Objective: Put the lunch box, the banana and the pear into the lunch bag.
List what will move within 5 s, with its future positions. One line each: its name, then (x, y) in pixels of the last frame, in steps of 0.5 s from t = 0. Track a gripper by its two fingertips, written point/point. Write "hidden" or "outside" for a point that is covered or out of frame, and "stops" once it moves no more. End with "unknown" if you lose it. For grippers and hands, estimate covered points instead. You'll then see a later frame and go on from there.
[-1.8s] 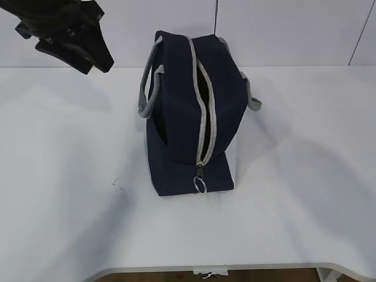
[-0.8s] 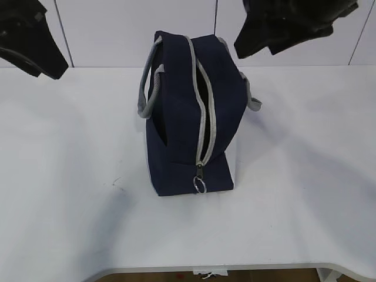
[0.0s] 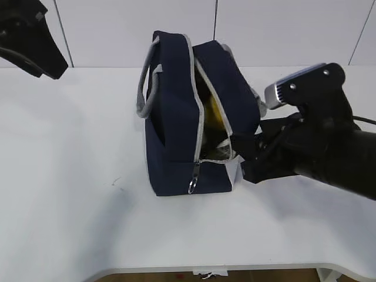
robot's left gripper: (45, 69)/(62, 72) (46, 69)/(62, 71) (51, 69)/(67, 70) (51, 69)/(67, 70) (52, 69)/(68, 70) (52, 69)/(68, 70) (52, 69)/(68, 70) (52, 69)/(68, 70) (57, 69)/(73, 69) (60, 68)/(76, 68) (63, 68)/(79, 67)
robot's right gripper: (231, 146)/(257, 132) (225, 174)/(249, 158) (205, 200)/(227, 184) (194, 208)/(215, 194) (183, 202)/(204, 188) (172, 200)/(192, 184) (175, 200)/(194, 185) (182, 195)/(194, 187) (192, 186)/(194, 185) (195, 180)/(195, 180) (207, 150)/(207, 150)

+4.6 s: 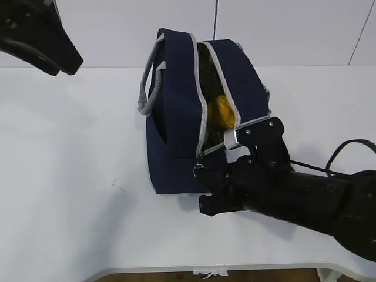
navy lunch bag: (199, 110) (201, 108) (195, 102) (192, 97) (191, 95) (191, 93) (192, 93) (188, 100) (181, 108) (176, 111) (171, 116)
robot's left gripper: (61, 68)/(77, 67) (63, 68)/(79, 67) (63, 68)/(79, 67) (63, 69)/(79, 68) (84, 125)/(100, 129) (132, 104)/(156, 109) (162, 95)/(179, 96) (165, 109)/(165, 109) (141, 119)/(141, 119) (135, 117)/(136, 117) (128, 116)/(128, 116)
robot's right gripper: (197, 176)/(197, 176) (210, 147)/(210, 147) (200, 91)/(200, 91) (193, 45)/(193, 45) (197, 46)/(197, 46) (196, 29)/(196, 29) (196, 29)/(196, 29) (196, 28)/(196, 28) (190, 14)/(190, 14) (199, 7)/(199, 7) (205, 22)/(205, 22)

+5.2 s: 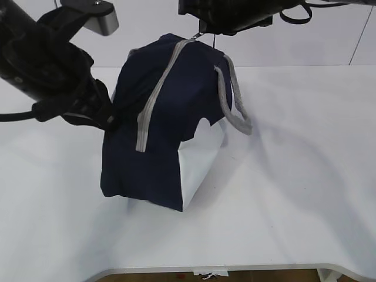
navy lunch bag: (167, 119) (164, 128) (164, 139) (165, 144) (165, 144) (163, 143) (156, 136) (149, 132) (145, 131) (157, 140) (157, 143)
robot's left gripper: (122, 125)/(122, 125) (113, 133)/(113, 133) (108, 124)/(121, 131) (106, 49)/(130, 51) (141, 72)/(164, 73) (154, 84)/(154, 84) (146, 78)/(146, 78) (131, 45)/(131, 45) (132, 45)/(132, 45) (155, 69)/(155, 69) (159, 81)/(166, 83)
robot's right gripper: (203, 28)/(204, 28) (209, 36)/(209, 36) (190, 50)/(190, 50) (188, 50)/(188, 50) (188, 50)/(188, 50) (188, 50)/(188, 50) (204, 47)/(204, 47) (209, 65)/(209, 65) (206, 76)/(206, 76) (211, 74)/(217, 75) (217, 65)/(237, 64)

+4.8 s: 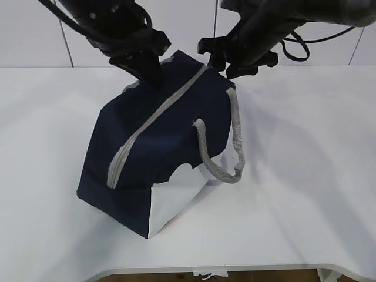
robot's left gripper: (164, 81)/(164, 81) (136, 73)/(150, 79) (112, 33)/(129, 39) (12, 24)/(31, 33) outside outside stops
robot's right gripper: (207, 73)/(225, 76) (233, 50)/(255, 48) (251, 36)/(274, 32) (316, 35)/(346, 30) outside outside stops

